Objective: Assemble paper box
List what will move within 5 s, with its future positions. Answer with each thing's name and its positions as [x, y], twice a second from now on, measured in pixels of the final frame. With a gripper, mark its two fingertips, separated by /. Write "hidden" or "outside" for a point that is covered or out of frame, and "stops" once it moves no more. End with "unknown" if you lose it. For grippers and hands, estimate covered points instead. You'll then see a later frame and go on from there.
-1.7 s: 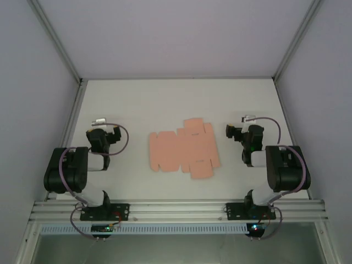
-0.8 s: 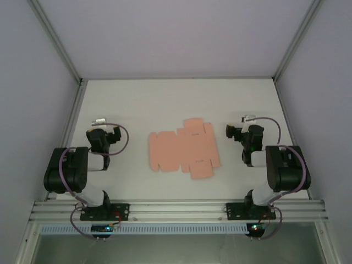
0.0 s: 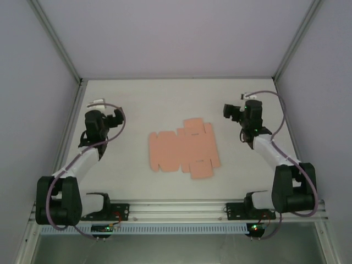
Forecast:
salmon-pink paper box: [185, 148] [185, 148] [184, 148] [179, 134] [173, 112] [174, 114] [175, 129] [176, 144] [176, 150] [175, 146] [174, 146]
robot's left gripper: [97, 110]/[117, 106] [136, 135]/[151, 133] [151, 145]/[160, 143] [159, 136]/[160, 136] [143, 112]/[143, 112] [145, 113]/[145, 113] [127, 120]/[139, 114] [117, 134]/[133, 127] [125, 130]/[141, 124] [143, 120]/[155, 117] [153, 123]/[162, 120]
robot's right gripper: [230, 104]/[248, 106] [199, 136]/[208, 136] [198, 137]/[207, 139] [198, 134]/[209, 136] [211, 117]/[223, 117] [207, 110]/[209, 110] [204, 114]/[204, 114] [202, 130]/[202, 130] [186, 126]/[186, 126] [181, 122]/[181, 122] [181, 121]/[181, 121]

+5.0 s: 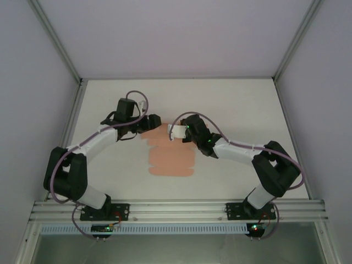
robot's left gripper: [153, 123]/[162, 120] [162, 118]/[165, 116] [164, 115]/[164, 115] [142, 122]/[156, 116] [126, 148]/[142, 143] [132, 141]/[147, 138] [142, 138]/[156, 138] [138, 136]/[152, 136] [130, 137]/[144, 134] [147, 133]/[156, 132] [155, 134]/[161, 133]
robot's right gripper: [181, 121]/[181, 121] [182, 121]/[182, 121] [182, 121]/[182, 121] [186, 122]/[186, 122] [189, 121]/[189, 121] [188, 122]/[188, 122] [190, 121]/[190, 121] [189, 121]/[189, 121] [189, 120]/[189, 120] [189, 120]/[189, 120] [191, 117]/[191, 117]

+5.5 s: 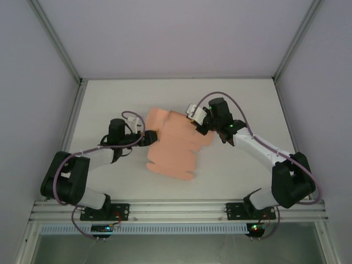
robot's left gripper: [153, 133]/[160, 133] [146, 132]/[156, 131] [147, 133]/[157, 133] [158, 130]/[162, 130] [160, 130]/[160, 130] [144, 132]/[157, 131] [120, 131]/[138, 127] [118, 123]/[134, 117] [141, 119]/[153, 117] [148, 131]/[159, 133] [153, 127]/[162, 130]
robot's right gripper: [192, 117]/[192, 117] [191, 117]/[191, 117] [190, 117]/[190, 117] [189, 118]/[189, 118] [189, 118]/[189, 118] [185, 119]/[185, 119] [181, 119]/[181, 119] [181, 117]/[181, 117] [182, 117]/[182, 117] [181, 119]/[181, 119] [180, 120]/[180, 120]

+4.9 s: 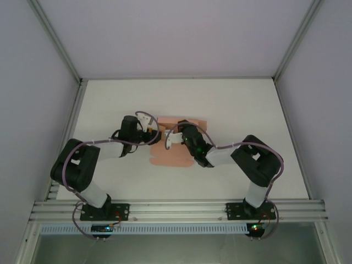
salmon-pink paper box: [176, 140] [176, 142] [176, 143] [175, 143] [174, 143] [174, 142] [170, 141] [167, 140] [163, 139] stops
robot's left gripper: [153, 127]/[161, 130] [154, 127]/[163, 130] [159, 127]/[164, 128] [159, 126]/[159, 126] [158, 124]/[160, 125] [155, 124]/[159, 125] [149, 124]/[150, 124] [145, 121]/[146, 121] [146, 124]/[147, 124] stops
robot's right gripper: [180, 120]/[180, 120] [182, 124]/[182, 124] [181, 125]/[181, 125] [181, 125]/[181, 125] [180, 124]/[180, 124] [179, 124]/[179, 124] [183, 127]/[189, 112] [196, 111]/[214, 100] [180, 118]/[195, 107] [171, 116]/[188, 106] [184, 122]/[202, 113]

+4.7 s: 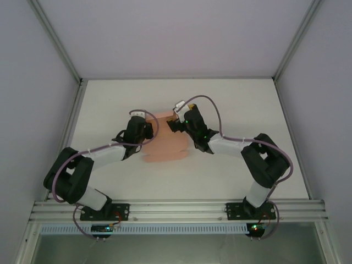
salmon-pink paper box: [165, 137] [165, 137] [165, 138] [166, 137] [166, 137] [165, 139] [164, 141] [163, 143] [166, 143] [172, 141] [174, 140]
robot's left gripper: [149, 123]/[150, 123] [147, 123]/[148, 123] [148, 124]/[149, 124] [151, 123]/[152, 123] [150, 124]/[151, 124] [150, 123]/[151, 123] [151, 124]/[152, 124] [151, 126]/[152, 126] [154, 129]/[155, 129] [157, 129]/[158, 129] [158, 128]/[159, 128]
robot's right gripper: [171, 115]/[188, 105] [193, 130]/[211, 122] [190, 129]/[206, 123] [180, 124]/[195, 118] [179, 123]/[196, 116] [207, 118]/[224, 114] [191, 127]/[200, 120] [180, 136]/[185, 129] [177, 133]/[183, 129] [185, 126]/[185, 126] [185, 124]/[187, 123]

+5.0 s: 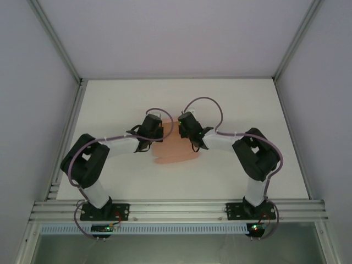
salmon-pink paper box: [174, 140] [174, 140] [177, 140] [177, 141] [178, 139] [178, 139] [173, 140] [165, 149] [163, 159] [164, 152] [166, 149]
robot's left gripper: [158, 128]/[159, 128] [159, 128]/[160, 128] [161, 128]/[162, 128] [161, 128]/[162, 128] [163, 127]/[164, 127] [165, 128]/[166, 128] [162, 126]/[163, 126] [158, 131]/[159, 131] [162, 144]/[163, 145] [166, 139]/[166, 140] [169, 126]/[173, 144]
robot's right gripper: [185, 124]/[187, 123] [185, 123]/[186, 123] [189, 122]/[190, 122] [189, 126]/[192, 126] [192, 124]/[193, 124] [193, 126]/[195, 126] [178, 121]/[195, 118] [205, 127]/[224, 125] [212, 137]/[231, 137] [217, 136]/[236, 137] [216, 136]/[234, 137]

